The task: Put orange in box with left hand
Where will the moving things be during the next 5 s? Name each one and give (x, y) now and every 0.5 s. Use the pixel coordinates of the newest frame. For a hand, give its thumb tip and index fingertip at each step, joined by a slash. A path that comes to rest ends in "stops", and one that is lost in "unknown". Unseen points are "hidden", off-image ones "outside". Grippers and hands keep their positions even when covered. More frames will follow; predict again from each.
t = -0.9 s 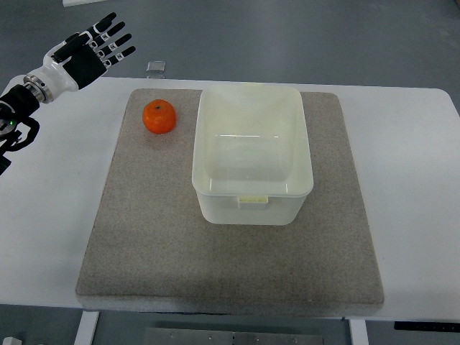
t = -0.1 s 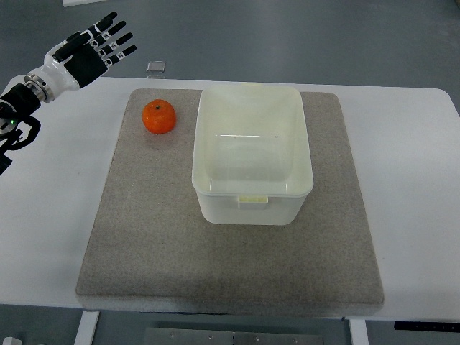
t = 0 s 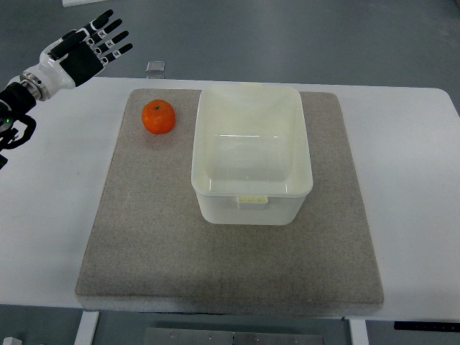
orange: (159, 116) (159, 116) (159, 116) (159, 116) (158, 115) (156, 110) (154, 105) (163, 66) (217, 97) (243, 129) (253, 148)
left robot hand: (84, 34)/(111, 11) (125, 51)/(121, 28) (149, 93)/(156, 47) (155, 118)/(171, 73) (158, 131)/(178, 90) (158, 128)/(175, 93) (157, 124)/(171, 96) (162, 89)/(186, 57) (208, 122)/(244, 93) (233, 152)/(269, 127) (235, 157)/(272, 130)

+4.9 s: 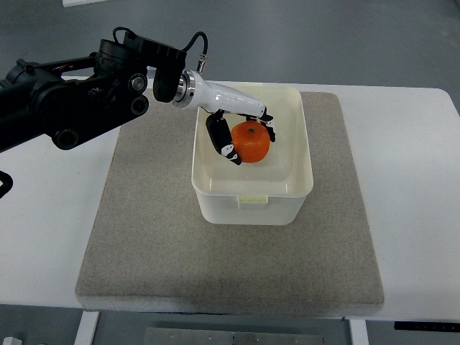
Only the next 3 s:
orange: (249, 142) (267, 168) (261, 179) stops
left robot hand: (239, 163)/(274, 141) (221, 137)/(265, 92) (164, 48)/(174, 17) (130, 36)/(129, 14) (111, 41)/(118, 20) (93, 45)/(112, 23) (79, 47)/(106, 25)

